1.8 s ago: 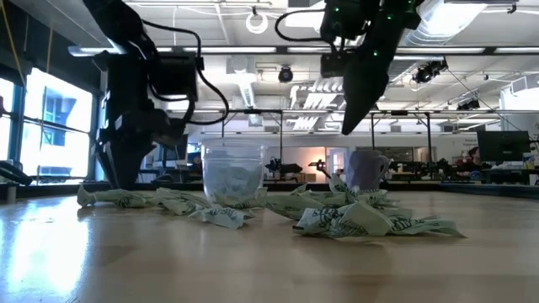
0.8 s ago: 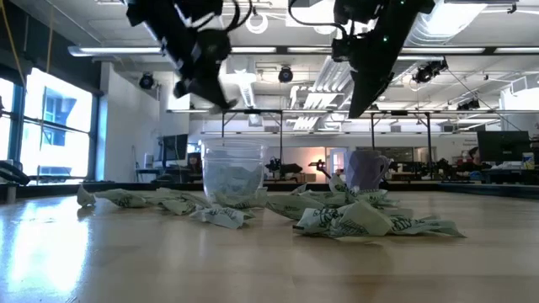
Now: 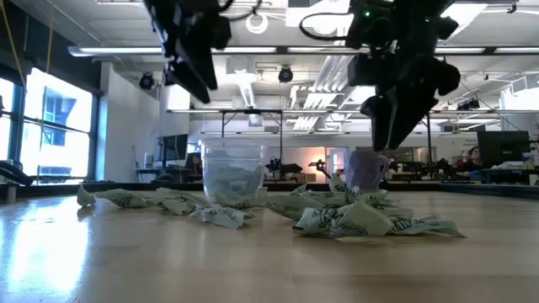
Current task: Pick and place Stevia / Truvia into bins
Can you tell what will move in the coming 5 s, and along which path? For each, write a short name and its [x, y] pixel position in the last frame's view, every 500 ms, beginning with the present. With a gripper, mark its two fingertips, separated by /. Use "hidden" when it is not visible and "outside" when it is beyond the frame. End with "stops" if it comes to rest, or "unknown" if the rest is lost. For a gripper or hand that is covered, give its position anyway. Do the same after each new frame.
green sweetener packet: [369, 197] [355, 178] [341, 159] [252, 116] [244, 152] [239, 174] stops
green sweetener packet: [86, 197] [86, 197] [86, 197] [86, 197] [86, 197] [84, 197] [87, 195] [97, 193] [97, 193] [96, 193] [147, 155]
robot's left gripper: [206, 102]/[214, 88] [156, 85]/[159, 79] [120, 100]/[122, 95] [105, 132]/[107, 125] [86, 145]/[96, 129] [61, 183]/[99, 170] [82, 206]/[87, 205] [148, 141]/[148, 141] [114, 147]/[130, 144] [88, 184]/[118, 181] [114, 194]/[115, 194]
robot's right gripper: [389, 149]/[375, 154] [371, 206]/[368, 204] [357, 185]/[357, 185] [244, 117]/[244, 117] [258, 119]/[262, 123] [292, 145]/[296, 139] [296, 141]/[301, 137] [308, 98]/[316, 95] [337, 91]/[349, 89] [345, 128]/[356, 124] [336, 123]/[346, 121]

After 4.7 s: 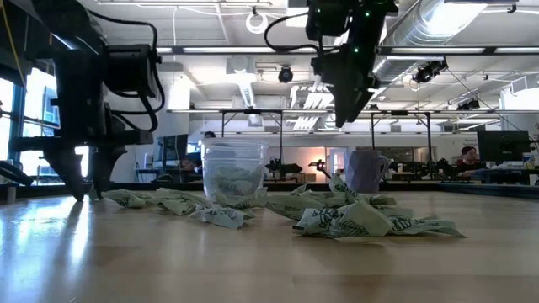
green sweetener packet: [96, 193] [181, 130] [233, 133] [242, 170] stops
green sweetener packet: [318, 195] [318, 195] [318, 195] [318, 195] [318, 195] [312, 182] [277, 134] [227, 159] [227, 167] [227, 169] [225, 171]
green sweetener packet: [147, 198] [147, 198] [147, 198] [147, 198] [147, 198] [147, 198] [147, 198] [146, 198] [144, 198] [157, 175] [211, 160]
robot's left gripper: [82, 200]/[103, 198] [153, 171]/[155, 171] [240, 141]/[243, 138] [167, 98]/[177, 95] [115, 88]/[127, 82] [103, 99]/[113, 95] [89, 124]/[99, 118] [113, 161]/[118, 150] [142, 183]/[136, 175] [164, 178]/[164, 178] [232, 131]/[232, 131]
robot's right gripper: [340, 126]/[350, 123] [331, 103]/[343, 102] [338, 89]/[351, 91] [334, 133]/[344, 140] [304, 184]/[315, 183] [311, 201]/[316, 201] [256, 105]/[256, 105] [237, 125]/[243, 132] [300, 119]/[303, 119] [343, 118]/[350, 117] [359, 126]/[364, 125]

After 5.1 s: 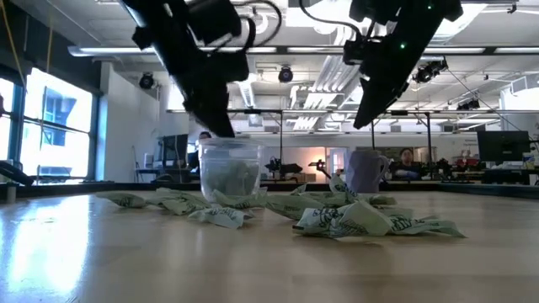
green sweetener packet: [122, 200] [122, 200] [122, 200] [128, 199] [163, 185] [212, 161] [225, 161] stops
green sweetener packet: [377, 202] [377, 202] [377, 202] [377, 202] [377, 202] [377, 202] [377, 202] [377, 202] [381, 202] [368, 197] [286, 172]
robot's left gripper: [237, 145]/[237, 145] [205, 122]/[208, 119] [150, 168]/[133, 166] [128, 205]/[121, 206] [171, 158]/[171, 157] [218, 103]/[218, 103] [225, 126]/[226, 119] [195, 100]/[197, 96] [184, 105]/[184, 103] [152, 112]/[150, 111] [135, 135]/[133, 129]
robot's right gripper: [356, 127]/[360, 127] [355, 153]/[342, 154] [357, 170]/[345, 169] [358, 171]/[348, 170] [351, 166]/[343, 163] [350, 167]/[343, 163] [367, 167]/[352, 168] [373, 183]/[369, 184] [381, 214]/[383, 210] [370, 185]/[371, 185] [247, 122]/[248, 123]

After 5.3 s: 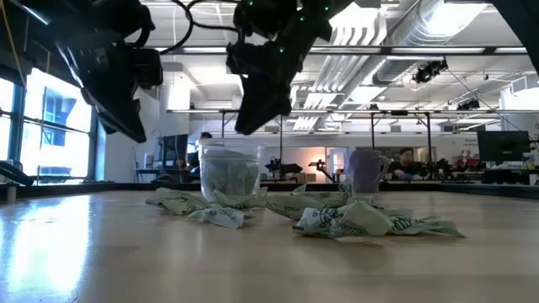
green sweetener packet: [182, 198] [182, 198] [182, 198] [182, 198] [182, 198] [179, 200] [174, 185] [168, 181] [167, 198] stops
green sweetener packet: [177, 206] [177, 206] [177, 206] [177, 206] [177, 206] [173, 205] [163, 206] [155, 206] stops
green sweetener packet: [166, 200] [166, 200] [166, 200] [166, 200] [166, 200] [163, 201] [163, 188] [160, 184] [155, 200] [156, 200] [140, 200]
robot's left gripper: [144, 140]/[143, 133] [153, 135]/[152, 128] [160, 136]/[160, 129] [152, 139]/[152, 132] [168, 178]/[186, 162] [183, 197]/[200, 191] [173, 204]/[180, 202] [174, 170]/[175, 170] [139, 183]/[165, 174] [165, 179]/[186, 171] [157, 212]/[170, 210]
robot's right gripper: [238, 128]/[243, 133] [222, 141]/[224, 143] [238, 163]/[239, 164] [247, 119]/[250, 122] [353, 147]/[358, 143] [372, 144]/[376, 140] [370, 144]/[373, 140] [368, 144]/[372, 140] [366, 145]/[370, 140] stops

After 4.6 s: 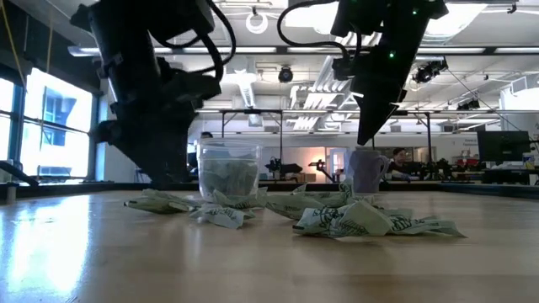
green sweetener packet: [168, 199] [171, 199] [171, 199] [171, 199] [171, 199] [170, 200] [170, 200] [172, 201] [175, 203] stops
green sweetener packet: [156, 200] [136, 199] [129, 147] [198, 152] [226, 155] [226, 157] stops
robot's left gripper: [165, 187]/[184, 181] [152, 213]/[159, 212] [149, 155]/[149, 155] [238, 120]/[240, 119] [235, 108]/[243, 98] [169, 136]/[174, 124] [186, 191]/[193, 186] [181, 203]/[182, 203] [206, 118]/[206, 118] [202, 135]/[212, 119] [201, 178]/[207, 169]
robot's right gripper: [361, 144]/[367, 140] [362, 144]/[367, 140] [362, 144]/[367, 139] [366, 145]/[368, 139] [369, 146]/[368, 140] [370, 160]/[366, 155] stops

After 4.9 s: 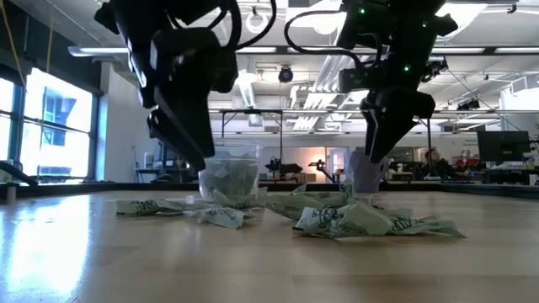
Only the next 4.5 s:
green sweetener packet: [179, 205] [179, 205] [174, 202] [196, 182] [219, 162] [228, 155] stops
green sweetener packet: [148, 208] [146, 208] [141, 207] [133, 207] [126, 206] stops
robot's left gripper: [202, 170]/[211, 156] [186, 219]/[186, 218] [188, 210]/[188, 211] [229, 98]/[229, 98] [225, 142]/[233, 138] [231, 166]/[236, 165] [206, 102]/[209, 99] [135, 141]/[127, 131] [142, 149]/[132, 138] [126, 185]/[118, 183]

